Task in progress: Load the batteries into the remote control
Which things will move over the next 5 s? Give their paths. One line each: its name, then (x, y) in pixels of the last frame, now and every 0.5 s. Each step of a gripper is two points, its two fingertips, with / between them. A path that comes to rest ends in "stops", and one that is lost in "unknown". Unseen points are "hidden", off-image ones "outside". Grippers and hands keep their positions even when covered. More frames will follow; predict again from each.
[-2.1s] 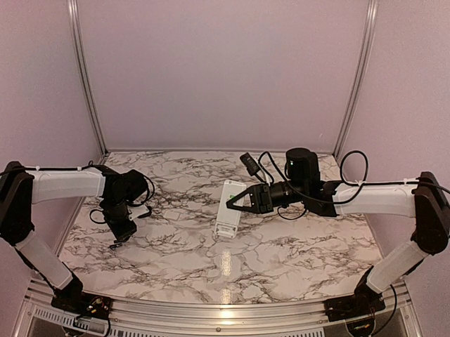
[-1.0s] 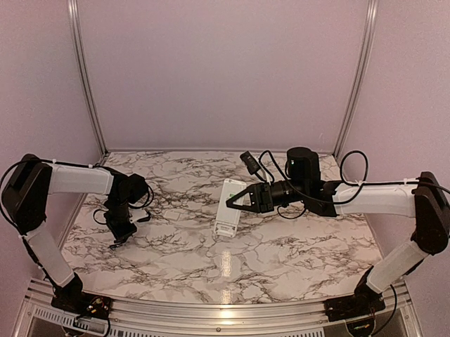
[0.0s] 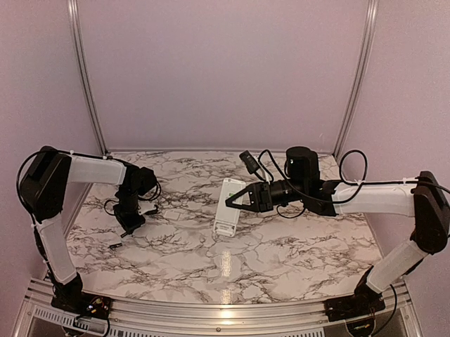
white remote control: (229, 207) (229, 207) (232, 212) (229, 225) (223, 240) (221, 241) stops
small black battery: (125, 234) (142, 218) (162, 194) (191, 216) (214, 246) (220, 256) stops
robot's left gripper: (128, 231)/(129, 232) (145, 215)/(146, 217) (165, 179)/(167, 181) (196, 213)/(197, 216) (224, 247)/(224, 250) (230, 253)/(230, 257) (224, 254)/(224, 257) stops
robot's right gripper: (227, 202)/(227, 202) (227, 201)/(227, 200) (229, 208)/(230, 208) (225, 221)/(226, 222) (217, 232)/(219, 233) (215, 233)/(217, 234) stops

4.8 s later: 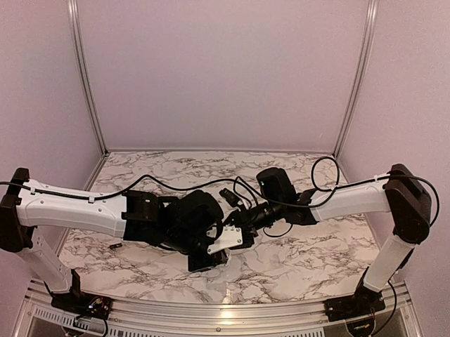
white remote control: (220, 243) (220, 242) (220, 240) (219, 234) (218, 229) (218, 224) stops
small black battery: (219, 260) (219, 259) (218, 258) (217, 253) (216, 250) (215, 244) stops
robot's left gripper: (224, 257)/(224, 260) (221, 256)/(222, 262) (219, 255)/(220, 263) (216, 249)/(219, 265) (208, 232)/(214, 253) (165, 203)/(188, 217) (189, 232)/(209, 236) (208, 236)/(226, 241) (209, 237)/(226, 242) stops
robot's right gripper: (215, 235)/(216, 237) (214, 234)/(215, 235) (214, 232)/(215, 233) (213, 228)/(214, 229) (213, 226)/(214, 227) (217, 218)/(217, 220) stops

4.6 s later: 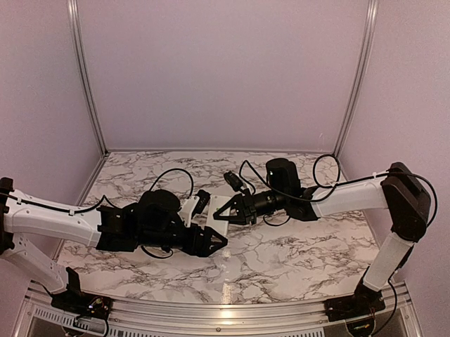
robot's left gripper: (211, 238)/(227, 243) (211, 238)/(224, 241) (212, 239)/(226, 244) (212, 240)/(227, 244) (212, 240)/(226, 245) (212, 239)/(223, 242) (212, 240)/(223, 242) (214, 244)/(223, 249) (213, 246)/(226, 255) (209, 239)/(220, 242) (212, 238)/(221, 239)

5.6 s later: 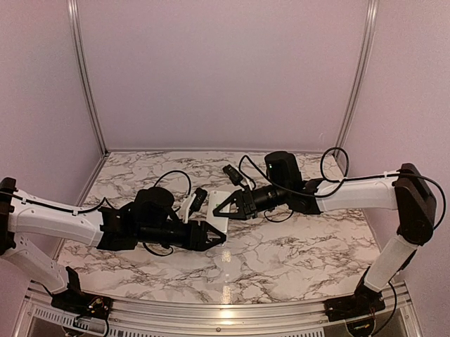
robot's left gripper: (216, 238)/(226, 238) (216, 238)/(222, 238) (212, 236)/(222, 238) (197, 205)/(210, 220) (205, 230)/(211, 256) (210, 238)/(212, 259) (212, 245)/(212, 257) (211, 243)/(211, 261) (164, 206)/(174, 229) (130, 224)/(137, 241) (122, 232)/(127, 243)
robot's right gripper: (214, 214)/(215, 215) (214, 213)/(215, 214) (214, 210)/(215, 211) (215, 212)/(215, 213) (214, 217)/(215, 218) (213, 219)/(214, 221) (212, 220)/(213, 221) (212, 221)/(212, 222) (223, 215)/(224, 217) stops

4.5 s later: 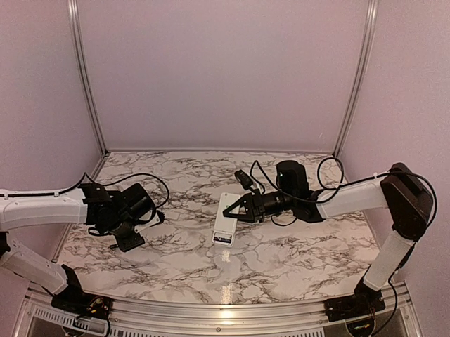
white remote control: (226, 220) (226, 220) (226, 220) (226, 219) (226, 217) (226, 217) (238, 216) (259, 208) (261, 209) stops
small black battery: (222, 239) (222, 240) (222, 240) (222, 239) (221, 238) (221, 237) (233, 237) (252, 229) (254, 229) stops
small black battery: (115, 246) (115, 246) (115, 246) (115, 246) (115, 246) (116, 247) hidden hidden hidden hidden (204, 252)
robot's left gripper: (129, 226)/(136, 243) (121, 233)/(127, 243) (115, 236)/(121, 245) (114, 239)/(120, 249) (113, 241)/(119, 249) (117, 244)/(119, 247) (144, 245)/(145, 246) (198, 248)/(199, 251) (202, 250)/(203, 259) (198, 249)/(199, 256) (201, 253)/(201, 256)
robot's right gripper: (224, 214)/(225, 215) (225, 214)/(225, 215) (225, 214)/(225, 216) (224, 213)/(225, 215) (224, 212)/(224, 213) (224, 211)/(224, 213) (235, 210)/(236, 212) (259, 202)/(259, 204) (260, 204)/(260, 206) stops

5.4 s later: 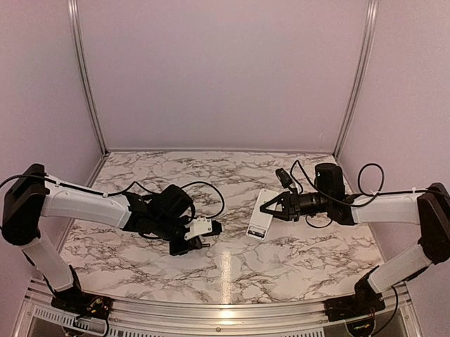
white remote control: (263, 215) (250, 225) (240, 233) (235, 236) (234, 236) (234, 236) (234, 232) (234, 227) stops
small black battery: (257, 234) (244, 245) (238, 251) hidden hidden hidden (229, 253) (228, 247) stops
small black battery: (203, 246) (208, 225) hidden hidden hidden hidden (229, 249) (228, 243) (228, 242) stops
robot's left gripper: (200, 245)/(200, 247) (208, 230)/(208, 233) (216, 243)/(216, 246) (220, 249)/(220, 252) (222, 249)/(222, 252) (224, 245)/(223, 256) (211, 214)/(217, 241) (175, 204)/(190, 217) (200, 221)/(208, 225) (213, 226)/(218, 228) (216, 233)/(219, 235)
robot's right gripper: (261, 209)/(262, 210) (246, 222)/(246, 223) (238, 225)/(238, 227) (233, 229)/(233, 230) (232, 229)/(232, 231) (231, 229)/(232, 231) (232, 228)/(232, 230) (233, 219)/(233, 220) stops

